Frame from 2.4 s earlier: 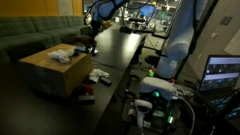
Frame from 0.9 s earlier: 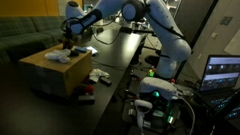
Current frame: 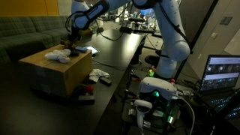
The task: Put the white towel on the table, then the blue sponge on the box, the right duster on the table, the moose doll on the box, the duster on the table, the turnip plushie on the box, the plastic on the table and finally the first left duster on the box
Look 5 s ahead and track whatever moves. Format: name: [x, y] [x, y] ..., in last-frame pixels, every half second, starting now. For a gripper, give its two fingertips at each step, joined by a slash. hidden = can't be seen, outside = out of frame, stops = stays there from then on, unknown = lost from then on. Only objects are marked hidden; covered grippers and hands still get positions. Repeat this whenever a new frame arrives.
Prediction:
gripper: [79, 40]/[72, 44] [85, 48]/[80, 52] [85, 53]/[80, 56] [83, 53]/[78, 57] [84, 53]/[79, 57] [82, 50]/[76, 54] [79, 50]/[74, 54] [79, 51]/[73, 54] [78, 51]/[72, 54] [75, 52]/[72, 54] [75, 53]/[72, 55]

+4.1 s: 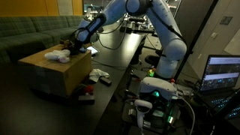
black duster: [73, 53] [72, 53] [72, 53] [78, 53] [83, 54] [90, 56] [94, 61] [96, 68] [96, 75] [94, 80] [94, 83]
gripper: [77, 51]/[72, 54] [75, 52]/[72, 54] [76, 53]/[73, 55] [82, 52]/[79, 55] [89, 53]/[87, 55] [97, 54]/[95, 57] [101, 59]/[100, 61] [102, 66]/[101, 68] [103, 74]/[102, 77] [101, 77]/[99, 80] [100, 77]/[98, 81]

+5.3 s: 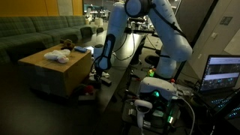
red turnip plushie: [85, 90] [85, 90] [85, 90] [85, 90] [85, 90] [85, 90] [85, 90] [85, 89] [87, 88] [92, 82] [94, 71]
gripper: [100, 76]/[97, 81] [98, 75]/[94, 81] [92, 80]/[88, 86] [91, 84]/[87, 91] [92, 86]/[88, 92] [92, 86]/[88, 93] [92, 86]/[88, 92] [91, 86]/[90, 89] [93, 86]/[92, 87] [99, 81]/[98, 82] [102, 72]/[101, 72]

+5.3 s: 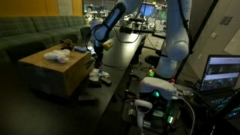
red turnip plushie: [94, 65] [87, 54] [78, 46] [70, 46] [67, 48] stops
gripper: [100, 65]/[100, 65] [94, 52]/[93, 53] [84, 46]/[83, 46] [75, 47]/[75, 48] [74, 49]/[73, 50] [73, 47]/[72, 48] [73, 46]/[68, 48] [72, 41]/[63, 44] [67, 42]/[57, 45] [66, 51]/[56, 55] [69, 55]/[60, 59]

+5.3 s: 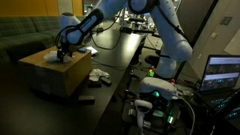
crumpled white plastic: [58, 56] [57, 56] [57, 55] [55, 55] [57, 53] [64, 51] [78, 54] [89, 63] [92, 75] [91, 83] [90, 86]
gripper: [70, 56]/[62, 61] [70, 57]/[62, 61] [67, 58]/[63, 61] [64, 60]/[64, 60] [66, 57]/[65, 58] [74, 54]/[73, 55] [88, 56]/[88, 56] [100, 64]/[100, 64] [101, 76]/[101, 77] [100, 84]/[100, 85] [99, 86]/[99, 87]

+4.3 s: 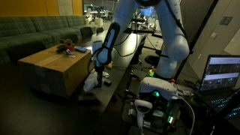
crumpled white plastic: [92, 82] [91, 85] [89, 88] [88, 90] [88, 91] [88, 89] stops
gripper: [101, 83]/[101, 83] [99, 85]/[99, 86] [98, 89]/[98, 90] [97, 93]/[96, 94] [96, 94]/[95, 95] [96, 90]/[96, 90] [97, 87]/[95, 91] [94, 84]/[91, 91] [89, 87]/[88, 96] [89, 95]/[89, 104] [89, 95]/[89, 104]

